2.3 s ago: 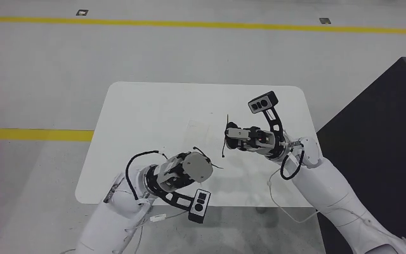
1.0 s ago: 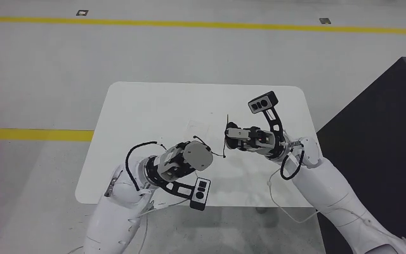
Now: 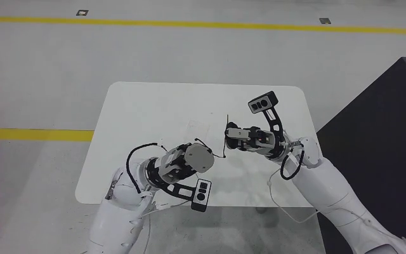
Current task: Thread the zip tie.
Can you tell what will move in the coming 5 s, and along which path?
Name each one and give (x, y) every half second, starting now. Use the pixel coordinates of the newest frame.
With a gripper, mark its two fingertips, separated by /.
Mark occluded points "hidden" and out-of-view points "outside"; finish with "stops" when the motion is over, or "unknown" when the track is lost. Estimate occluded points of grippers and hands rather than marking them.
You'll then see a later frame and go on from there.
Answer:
black zip tie: (209, 150) (211, 148) (213, 149) (214, 151) (213, 151) (211, 150) (210, 150) (217, 151) (218, 150) hidden hidden
robot's left gripper: (212, 150)/(212, 149) (214, 148)/(214, 147) (217, 150)/(217, 149) (218, 150)/(218, 149) (218, 151)/(218, 150) (209, 146)/(209, 145) (212, 148)/(212, 147) (221, 151)/(221, 151) (221, 150)/(221, 150) (219, 150)/(219, 150) (210, 175)/(217, 132)

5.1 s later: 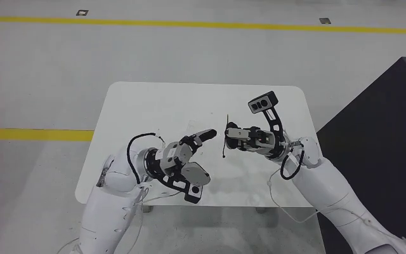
robot's left gripper: (207, 178)/(215, 130) (178, 154)/(188, 114) (184, 167)/(185, 112) (184, 156)/(184, 114) (164, 99)/(166, 137) (174, 109)/(171, 149) (172, 122)/(169, 158) (177, 129)/(177, 166) (177, 133)/(178, 170) (190, 148)/(191, 192) (180, 143)/(203, 172)

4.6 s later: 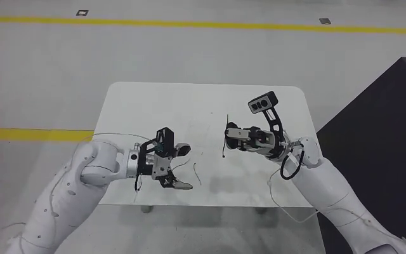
black zip tie: (181, 165) (181, 165) (181, 165) (181, 165) (181, 165) (181, 165) (181, 165) (181, 165) (180, 165) (174, 159) (175, 155)
robot's left gripper: (190, 147)/(191, 192) (174, 142)/(199, 168) (169, 144)/(194, 171) (169, 150)/(191, 175) (175, 157)/(188, 172) (176, 159)/(187, 170) (178, 161)/(185, 168) (178, 162)/(184, 168) (182, 165)/(182, 165) (174, 154)/(174, 155) (178, 154)/(178, 154)

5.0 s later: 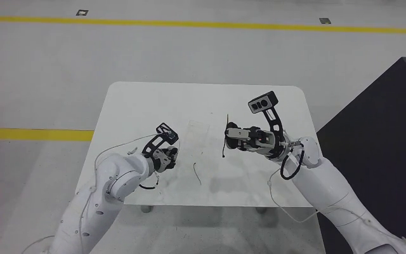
black zip tie: (175, 155) (165, 177) (169, 189) (173, 192) (173, 192) (182, 185) (189, 179) (193, 175) (198, 171) (204, 168) (205, 169)
black zip tie: (225, 136) (225, 136) (225, 136) (227, 136) (230, 144) stops
robot's left gripper: (178, 154)/(178, 154) (166, 177)/(166, 177) (171, 189)/(171, 189) (174, 190)/(174, 190) (171, 196)/(171, 196) (176, 184)/(176, 183) (188, 181)/(188, 181) (193, 164)/(193, 164) (204, 172)/(204, 172) (207, 168)/(207, 168) (207, 170)/(207, 169)
robot's right gripper: (225, 132)/(225, 132) (225, 132)/(225, 132) (225, 132)/(225, 132) (228, 134)/(227, 135) (230, 140)/(229, 140) stops

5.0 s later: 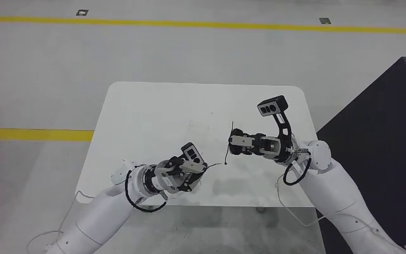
robot's left gripper: (207, 170)/(207, 170) (212, 173)/(211, 173) (213, 170)/(213, 170) (215, 173)/(215, 172) (213, 167)/(212, 167) (210, 170)/(210, 170) (214, 174)/(214, 173) (211, 169)/(211, 168) (211, 171)/(211, 171) stops

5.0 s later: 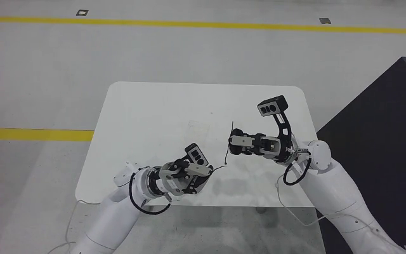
black zip tie: (211, 172) (211, 170) (210, 169) (209, 169) (208, 168) (208, 168) (210, 169) (211, 170) (208, 168) (202, 163) (207, 166)
black zip tie: (229, 143) (229, 143) (229, 143) (229, 143) (229, 143) (229, 143) (229, 143) (229, 143) (233, 142) (240, 141) (242, 136)
robot's left gripper: (213, 173)/(213, 173) (213, 171)/(212, 171) (215, 173)/(215, 173) (211, 169)/(210, 169) (211, 169)/(210, 169) (211, 169)/(210, 169) (212, 170)/(212, 169) (214, 172)/(214, 172) (213, 169)/(213, 168) (202, 165)/(202, 164) (208, 168)/(208, 168)
robot's right gripper: (229, 140)/(228, 140) (229, 140)/(228, 140) (229, 140)/(228, 140) (229, 140)/(228, 140) (229, 140)/(228, 140) (229, 140)/(228, 140) (229, 140)/(228, 140) (229, 140)/(228, 140) (229, 140)/(228, 140) (240, 139)/(240, 139) (242, 134)/(242, 134)

